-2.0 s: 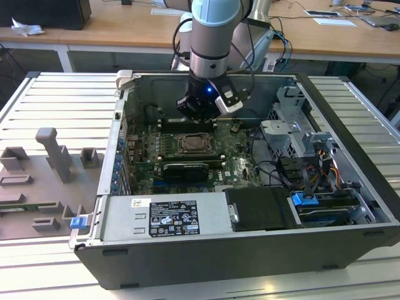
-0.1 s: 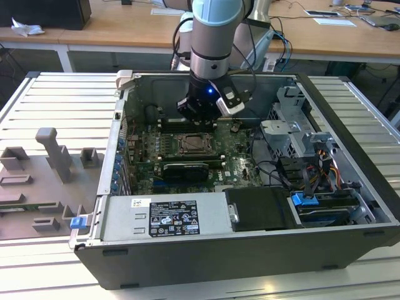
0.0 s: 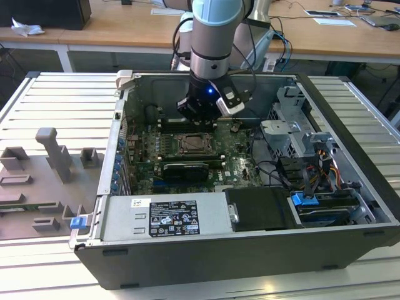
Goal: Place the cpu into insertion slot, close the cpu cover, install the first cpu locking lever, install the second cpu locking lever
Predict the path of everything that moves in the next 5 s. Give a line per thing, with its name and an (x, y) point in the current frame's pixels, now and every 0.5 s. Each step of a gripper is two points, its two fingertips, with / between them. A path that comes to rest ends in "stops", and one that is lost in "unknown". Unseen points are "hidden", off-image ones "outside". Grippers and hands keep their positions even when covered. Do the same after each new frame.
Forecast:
gripper: (202, 129)/(201, 129) (202, 123)/(202, 123) (203, 127)/(203, 128) (204, 134)/(203, 134) (202, 139)/(202, 139) (203, 145)/(203, 145) (199, 146)/(198, 146) (190, 149)/(190, 149) (190, 151)/(189, 151) (189, 152)/(189, 152) (186, 153)/(186, 153)

